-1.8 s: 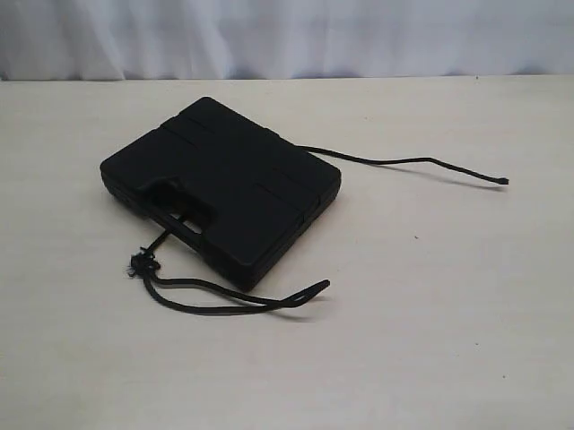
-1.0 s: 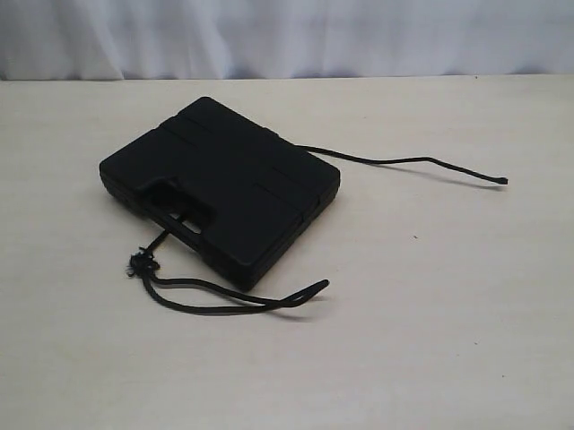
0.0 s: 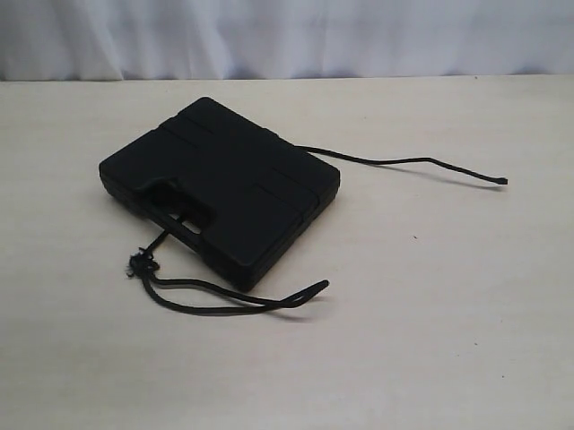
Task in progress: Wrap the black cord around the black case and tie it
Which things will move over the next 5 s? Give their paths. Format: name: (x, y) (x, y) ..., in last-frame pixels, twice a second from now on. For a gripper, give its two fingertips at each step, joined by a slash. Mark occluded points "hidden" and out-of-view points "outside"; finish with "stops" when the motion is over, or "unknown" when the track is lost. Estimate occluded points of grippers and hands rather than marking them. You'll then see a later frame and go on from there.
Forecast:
black plastic case: (221, 188) (221, 188) (221, 188) (220, 188) (218, 179) (220, 157) (220, 153) (220, 149) (219, 148) (218, 143) (216, 131)
robot's left gripper: outside (128, 213)/(126, 219) (169, 201)/(161, 232) (188, 219)/(176, 246) (185, 216)/(176, 232) (196, 154)/(187, 173) (201, 145)/(193, 165) (203, 140)/(196, 160) (204, 139)/(197, 159) (206, 133)/(200, 153) (209, 88)/(200, 137)
robot's right gripper: outside outside outside outside (492, 71)/(499, 71) (338, 188)/(361, 119) (333, 209)/(353, 148) (298, 222)/(314, 163) (276, 202)/(296, 148) (270, 187)/(289, 140) (268, 179)/(291, 134)

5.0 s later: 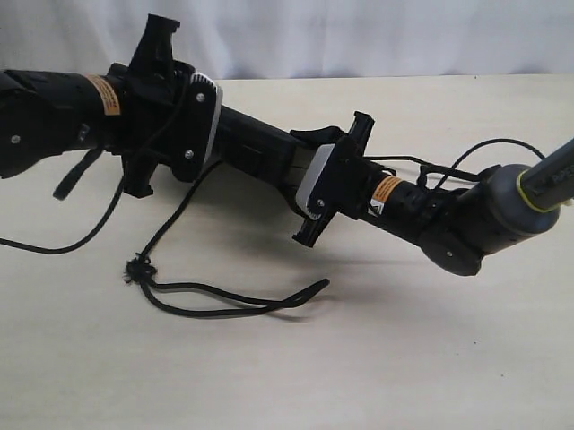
black plastic case: (216, 131) (215, 129) (215, 127) (215, 126) (215, 126) (215, 126) (215, 126) (215, 126) (217, 121) (220, 115) (222, 110)
black cord with knotted loop: (261, 238) (261, 238) (261, 238) (261, 238) (261, 238) (261, 238) (261, 238) (260, 237) (254, 233) (234, 197) (215, 160)
robot's left gripper: (209, 88)/(200, 137) (140, 180)/(118, 229) (185, 296)/(170, 326) (182, 276)/(174, 303) (169, 292)/(155, 334) (173, 260)/(164, 298) (178, 275)/(162, 311) (182, 280)/(164, 311) (148, 302)/(145, 306) (96, 245)/(96, 249) (53, 213)/(54, 217)
robot's right gripper: (268, 179)/(291, 134) (269, 178)/(293, 134) (268, 177)/(293, 134) (268, 177)/(293, 134) (269, 178)/(293, 135) (269, 178)/(293, 135) (270, 181)/(293, 138) (269, 183)/(292, 139) (267, 180)/(292, 138) (264, 170)/(294, 134) (262, 168)/(293, 133)

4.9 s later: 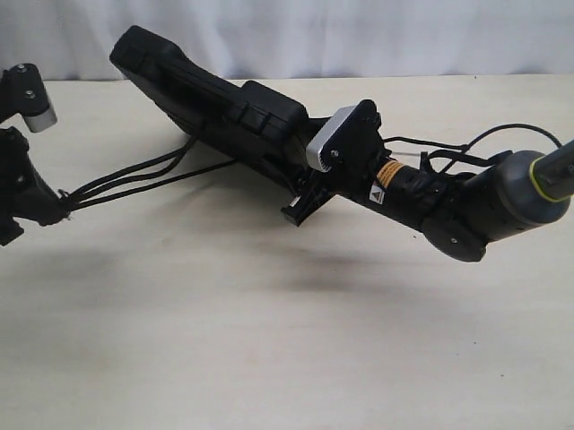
black plastic case: (222, 110) (225, 108) (228, 106) (228, 106) (228, 107) (234, 108) (240, 111) (241, 131) (243, 151) (244, 158) (244, 158)
black cord with knotted loop: (215, 162) (215, 147) (215, 135) (215, 130) (223, 123) (243, 128) (262, 132) (263, 140) (265, 149) stops
robot's left gripper: (57, 215)/(58, 219) (30, 158)/(32, 162) (70, 139)/(71, 144) (62, 135)/(63, 141) (113, 144)/(115, 149) (157, 144)/(160, 148) (164, 164)/(166, 167) (166, 153)/(169, 156) (169, 162)/(171, 165) stops
robot's right gripper: (262, 168)/(293, 133) (266, 162)/(299, 130) (267, 161)/(300, 130) (267, 161)/(300, 130) (260, 170)/(291, 136) (291, 170)/(325, 141) (271, 189)/(304, 155) (255, 229)/(309, 176) (250, 243)/(315, 194) (240, 83)/(309, 83) (251, 93)/(286, 103)

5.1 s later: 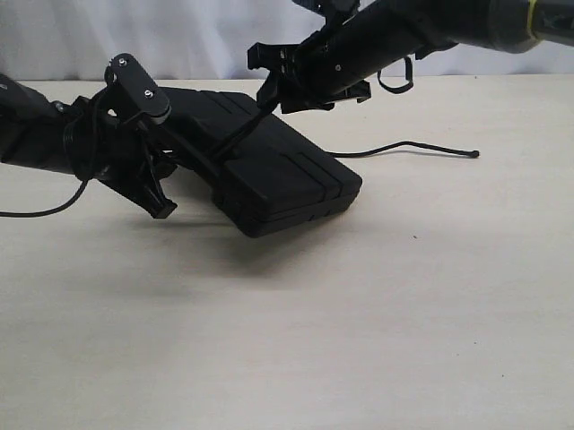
black plastic case: (244, 158) (255, 183) (254, 186) (253, 190) stops
black cord with knotted loop: (266, 150) (278, 165) (278, 164) (278, 164) (279, 164) (281, 163) (283, 163) stops
robot's left gripper: (169, 164)/(172, 168) (166, 157)/(187, 184) (177, 121)/(203, 158) (238, 104)/(257, 131) (271, 104)/(283, 121) (241, 96)/(241, 96) (242, 96)/(242, 96) (223, 98)/(223, 98) (208, 91)/(208, 91) (208, 91)/(208, 91) (242, 110)/(242, 111)
robot's right gripper: (257, 97)/(281, 104) (267, 88)/(270, 89) (258, 85)/(261, 86) (263, 81)/(267, 82) (264, 77)/(268, 79) (276, 86)/(293, 91) (331, 65)/(368, 48) (344, 140)/(340, 95) (307, 124)/(296, 80) (300, 103)/(300, 99) (296, 99)/(298, 97)

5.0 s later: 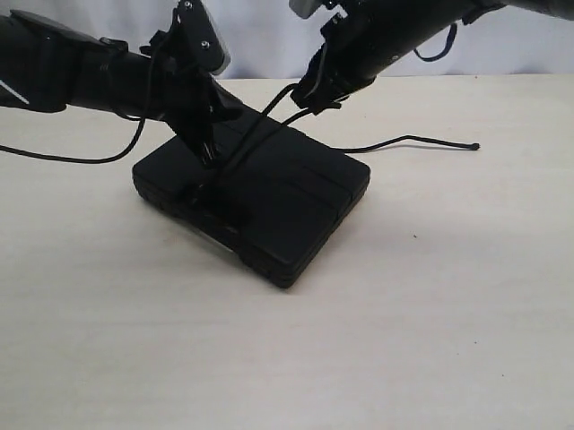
black cord with knotted loop: (283, 159) (283, 159) (283, 157) (283, 157) (283, 155) (282, 152) (282, 151) (282, 151) (281, 150) (272, 142) (267, 135)
robot's left gripper: (242, 110)/(242, 111) (251, 120)/(251, 121) (244, 77)/(260, 104) (255, 115)/(268, 141) (243, 102)/(244, 104) (247, 97)/(248, 98) (247, 97)/(248, 98) (246, 97)/(248, 98) (246, 97)/(248, 98) (246, 97)/(248, 98) (264, 101)/(265, 102)
robot's right gripper: (296, 99)/(298, 97) (279, 109)/(281, 109) (294, 95)/(297, 94) (294, 95)/(297, 94) (289, 94)/(302, 92) (432, 113)/(468, 114) (420, 129)/(454, 137) (393, 133)/(417, 156) (394, 129)/(407, 146) (392, 131)/(395, 133) (369, 108)/(372, 107)

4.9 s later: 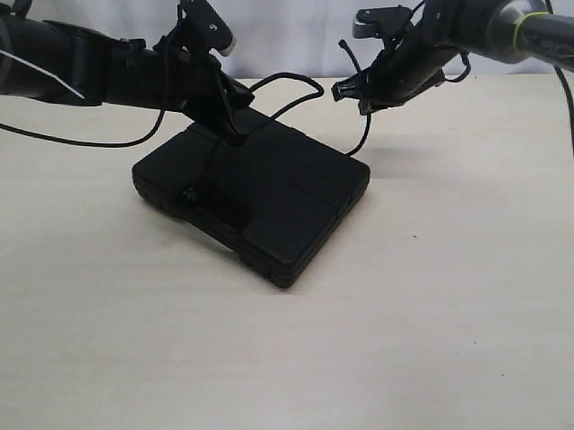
black cord with knotted loop: (267, 137) (266, 130) (265, 127) (262, 131) (260, 134) (263, 131) (265, 151) (265, 162) (263, 165) stops
robot's left gripper: (251, 97)/(252, 99) (258, 94)/(259, 95) (238, 78)/(239, 80) (238, 97)/(238, 99) (226, 97)/(227, 98) (224, 106)/(224, 107) (236, 159)/(236, 161) (259, 135)/(259, 137) (270, 125)/(271, 142) (251, 90)/(256, 128) (269, 169)/(284, 191)
robot's right gripper: (363, 109)/(366, 109) (390, 119)/(393, 116) (360, 124)/(361, 121) (361, 101)/(363, 98) (326, 120)/(328, 116) (357, 94)/(358, 90) (358, 79)/(359, 75) (329, 124)/(328, 120) (308, 133)/(307, 128) stops

